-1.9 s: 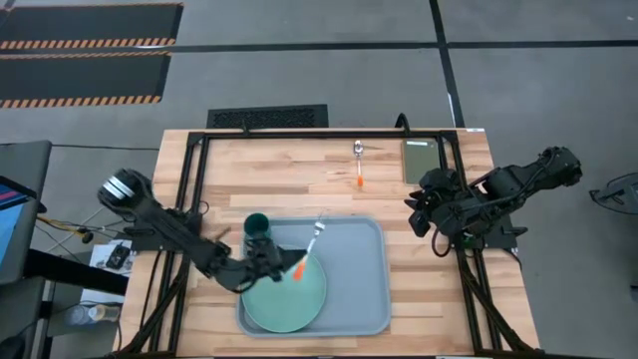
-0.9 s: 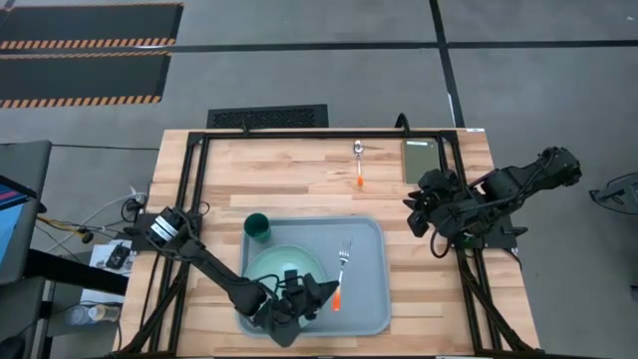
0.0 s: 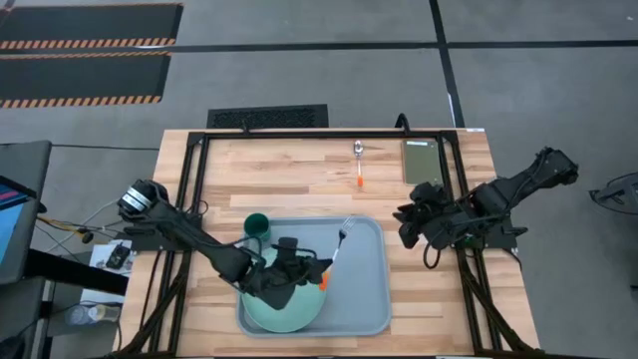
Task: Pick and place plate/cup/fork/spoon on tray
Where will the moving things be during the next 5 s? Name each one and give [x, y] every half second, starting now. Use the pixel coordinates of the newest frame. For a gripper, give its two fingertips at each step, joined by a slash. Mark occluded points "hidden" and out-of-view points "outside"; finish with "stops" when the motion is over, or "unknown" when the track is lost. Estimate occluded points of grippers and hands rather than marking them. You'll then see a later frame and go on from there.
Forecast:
fork with orange handle: [335, 254] [334, 264] [334, 273] [337, 278] [340, 274] [339, 273] [342, 274] stops
robot's left gripper: [332, 261]/[332, 261] [321, 253]/[321, 253] [332, 275]/[332, 275] [336, 282]/[336, 282] [339, 276]/[339, 276] [336, 275]/[336, 275] [342, 279]/[342, 279] [342, 280]/[343, 280] [342, 282]/[345, 279] [341, 284]/[345, 281] [350, 253]/[356, 256]
robot's right gripper: [393, 215]/[398, 209] [386, 230]/[391, 224] stops

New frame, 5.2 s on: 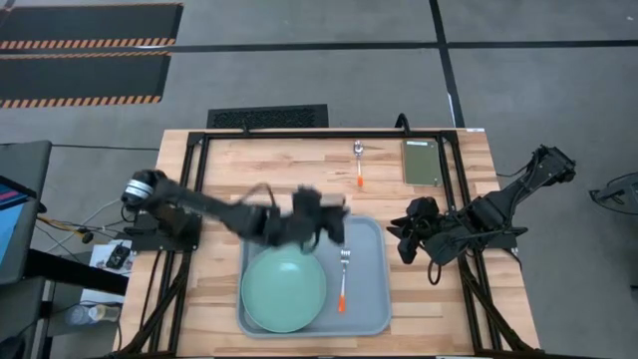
robot's left gripper: [344, 206]/[350, 209] [333, 151]/[347, 155] [355, 155]/[371, 160] [358, 156]/[374, 160] [353, 159]/[369, 163] [351, 172]/[367, 174] [353, 173]/[357, 173] [356, 174]/[357, 174] [358, 176]/[358, 176] [360, 176]/[360, 176] [345, 154]/[345, 154]
robot's right gripper: [387, 229]/[391, 222] [389, 227]/[394, 221] [389, 226]/[394, 221] [389, 229]/[394, 223] [389, 231]/[394, 225] [389, 231]/[394, 225] [390, 233]/[394, 227] [390, 233]/[394, 227] [390, 234]/[395, 228] [396, 235]/[401, 229] [396, 213]/[403, 210]

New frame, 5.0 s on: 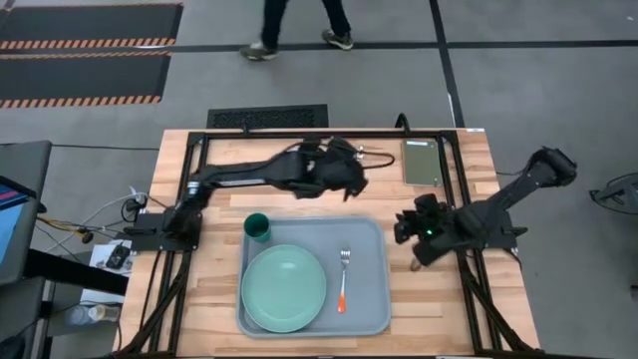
spoon with orange handle: [359, 169] [359, 169] [359, 169] [359, 169] [361, 170] [369, 164] [374, 159] stops
robot's left gripper: [345, 154]/[345, 154] [284, 153]/[294, 160] [259, 180]/[275, 191] [263, 193]/[277, 202] [268, 194]/[281, 203] [284, 189]/[296, 198] [299, 182]/[309, 189] [303, 192]/[312, 200] stops
robot's right gripper: [396, 213]/[403, 210] [372, 181]/[385, 176] [349, 177]/[363, 173] [352, 180]/[364, 178] [358, 181]/[359, 181] [353, 176]/[353, 176] [364, 179]/[367, 177] [378, 164]/[387, 155] [370, 160]/[377, 152] [373, 164]/[378, 158] [373, 161]/[374, 160]

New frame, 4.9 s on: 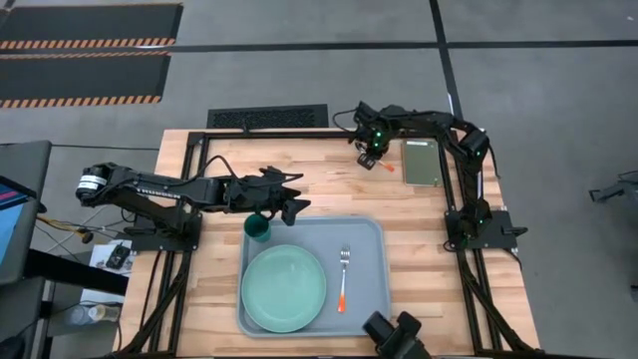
spoon with orange handle: [375, 158] hidden [359, 172] [353, 198] [343, 207] [341, 208] [341, 208] [341, 208] [341, 208] [339, 205] [335, 200]
robot's left gripper: [302, 193]/[310, 201] [301, 191]/[310, 200] [305, 178]/[315, 184] [316, 182]/[325, 187] [321, 199]/[329, 201] [316, 203]/[325, 201] [317, 205]/[324, 202] [319, 202]/[322, 200] [320, 201]/[321, 201] [318, 204]/[318, 204] [313, 192]/[313, 192]
robot's right gripper: [374, 161]/[375, 160] [368, 154]/[368, 154] [357, 171]/[357, 171] [350, 197]/[350, 197] [345, 209]/[345, 208] [344, 214]/[344, 214] [343, 214]/[343, 214] [340, 213]/[340, 213] [339, 208]/[339, 208] [338, 207]/[339, 204] [346, 216]/[350, 201]

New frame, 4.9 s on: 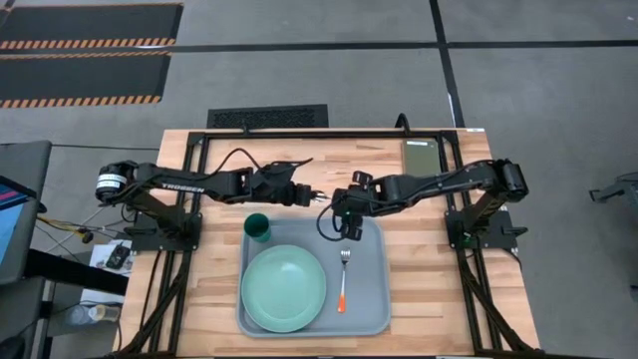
spoon with orange handle: [337, 201] [329, 194] [342, 215] [355, 235] [360, 255] [359, 274] [360, 281] [366, 275] stops
robot's left gripper: [315, 194]/[315, 194] [306, 184]/[306, 184] [309, 183]/[309, 183] [344, 205]/[344, 205] [357, 250]/[357, 250] [356, 254]/[356, 254] [357, 255]/[357, 255] [352, 252]/[352, 252] [353, 250]/[353, 250] [362, 243]/[361, 250] [345, 246]/[345, 259]
robot's right gripper: [341, 214]/[344, 200] [365, 235]/[369, 218] [385, 275]/[388, 257] [387, 286]/[391, 267] [399, 300]/[403, 281] [398, 301]/[403, 283] [396, 300]/[401, 282] [395, 300]/[400, 282] [395, 301]/[400, 282] [395, 301]/[400, 283] [385, 282]/[394, 266]

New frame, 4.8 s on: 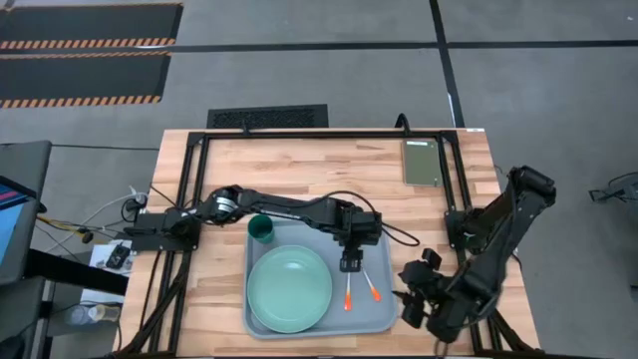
robot's left gripper: [361, 242]/[361, 254] [322, 240]/[323, 255] [279, 239]/[282, 257] [271, 245]/[276, 262] [270, 247]/[275, 264] [269, 246]/[275, 263] [269, 246]/[275, 263] [271, 241]/[277, 258] stops
robot's right gripper: [392, 291]/[398, 273] [371, 264]/[378, 249] [353, 267]/[356, 256] [360, 257]/[362, 242] [356, 254]/[357, 241] [355, 260]/[355, 248] [356, 259]/[357, 252] [357, 258]/[357, 255] [356, 258]/[357, 257] [347, 256]/[347, 256] [369, 250]/[369, 250]

